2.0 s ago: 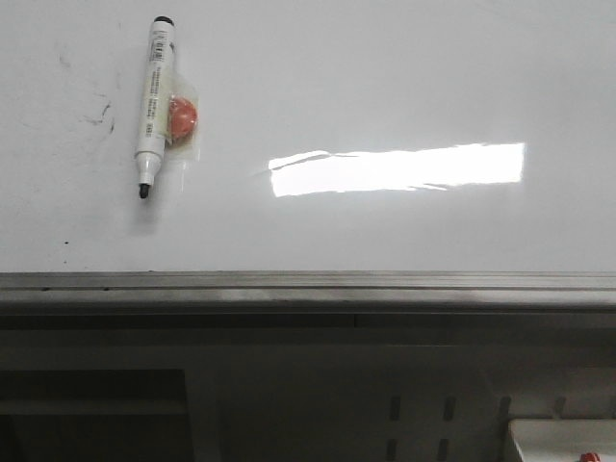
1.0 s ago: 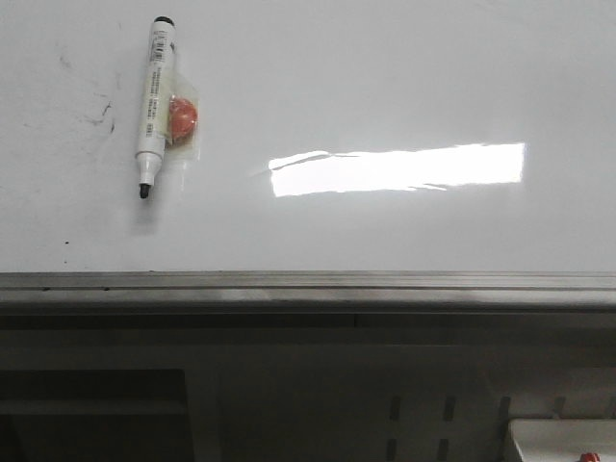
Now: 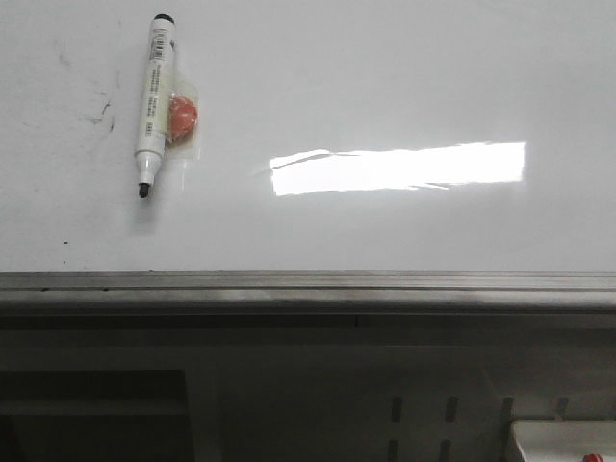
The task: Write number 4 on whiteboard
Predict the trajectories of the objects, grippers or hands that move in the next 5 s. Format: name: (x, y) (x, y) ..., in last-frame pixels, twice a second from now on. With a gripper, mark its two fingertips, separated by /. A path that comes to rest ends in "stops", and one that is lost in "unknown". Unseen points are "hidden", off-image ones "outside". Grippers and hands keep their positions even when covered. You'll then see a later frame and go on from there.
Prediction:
white marker with taped red magnet: (160, 107) (160, 107) (160, 107) (160, 107) (160, 107) (180, 105) (272, 69) (332, 46) hidden hidden hidden
robot's left gripper: outside outside outside (3, 48)/(65, 38) (168, 103)/(231, 94) (193, 133)/(206, 130) (260, 106)/(270, 114) (330, 64)/(338, 82) (332, 66)/(340, 85) (199, 13)/(235, 56) outside

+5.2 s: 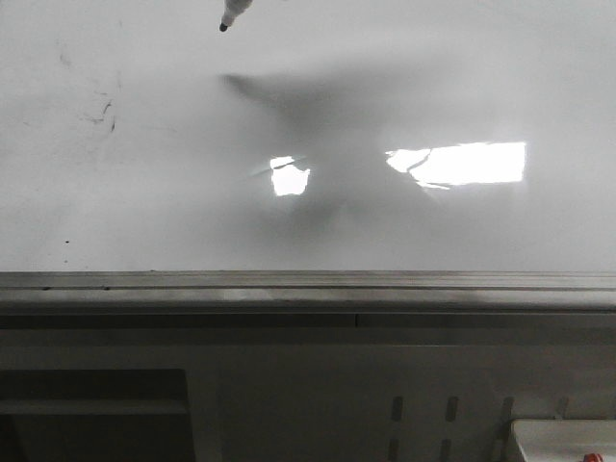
white marker with taped red magnet: hidden hidden (368, 24) (319, 13) (308, 59) (302, 89) (244, 54) (206, 57) (149, 83) (96, 128) (122, 132)
robot's left gripper: outside outside outside outside outside outside (206, 77)/(242, 118) (235, 96)/(244, 108) (153, 161)/(165, 161) (129, 179)/(142, 174) (147, 170)/(178, 158)
robot's right gripper: outside outside outside outside outside (323, 35)/(338, 34) outside outside outside outside outside

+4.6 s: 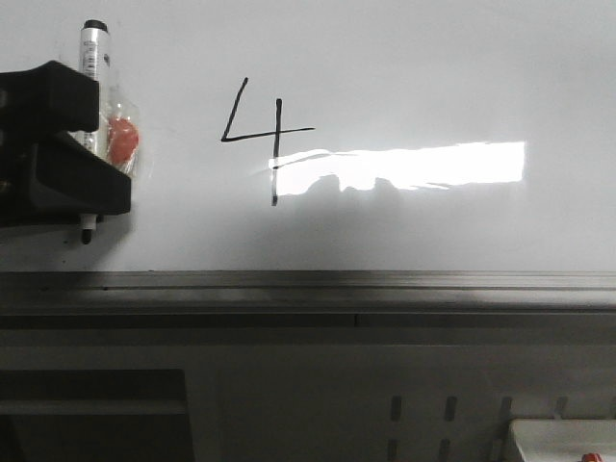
white marker with taped red magnet: (100, 132) (128, 132) stops
robot's left gripper: (137, 179)/(150, 174) (142, 170)/(187, 152) (61, 20)/(71, 14) outside outside outside outside outside stops

